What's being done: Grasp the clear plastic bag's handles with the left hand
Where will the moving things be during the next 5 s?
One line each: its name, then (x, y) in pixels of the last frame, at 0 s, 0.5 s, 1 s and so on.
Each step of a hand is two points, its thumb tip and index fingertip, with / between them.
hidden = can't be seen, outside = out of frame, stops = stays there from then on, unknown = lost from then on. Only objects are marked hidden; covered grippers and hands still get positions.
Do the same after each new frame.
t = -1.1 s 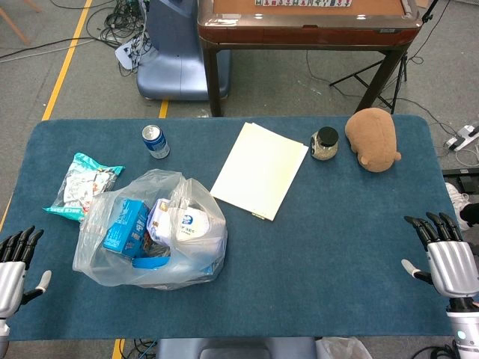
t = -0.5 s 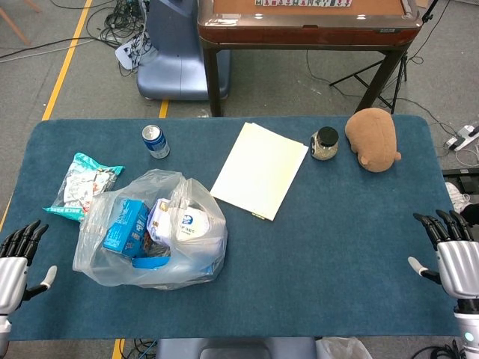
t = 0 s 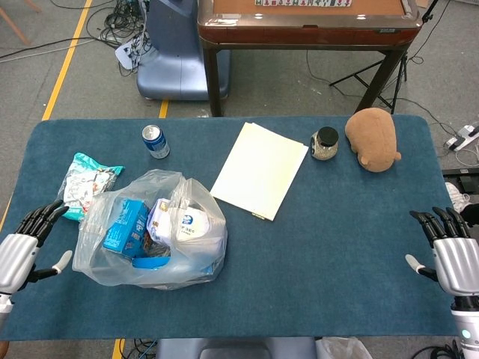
clear plastic bag of groceries: (152, 232) (152, 232) (153, 232) (154, 233) (157, 234) (162, 234) (169, 235) (170, 234) (174, 238) (180, 237) (184, 239)
left robot hand: (70, 252)/(69, 208) (71, 262)/(73, 219) (82, 272)/(84, 229) (97, 277)/(102, 231) (108, 281)/(122, 235) (123, 280)/(141, 233) (146, 280)/(168, 235) (163, 271)/(191, 230) (179, 266)/(209, 227) (184, 251)/(221, 222) (196, 247)/(236, 227)
right robot hand: (406, 256)/(410, 212) (401, 255)/(403, 212) (399, 255)/(400, 212) (399, 255)/(400, 212) (397, 255)/(397, 212) (398, 255)/(399, 212) (400, 256)/(401, 212) (401, 256)/(403, 212) (403, 256)/(405, 212) (405, 255)/(408, 212) (408, 255)/(411, 212)

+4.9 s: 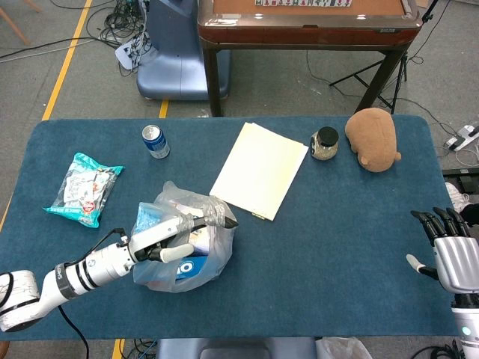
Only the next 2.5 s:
left robot hand: (193, 248)/(234, 226) (207, 245)/(243, 230) (210, 239)/(241, 234) (202, 231)/(207, 244) (197, 226)/(177, 242) (190, 216)/(160, 239)

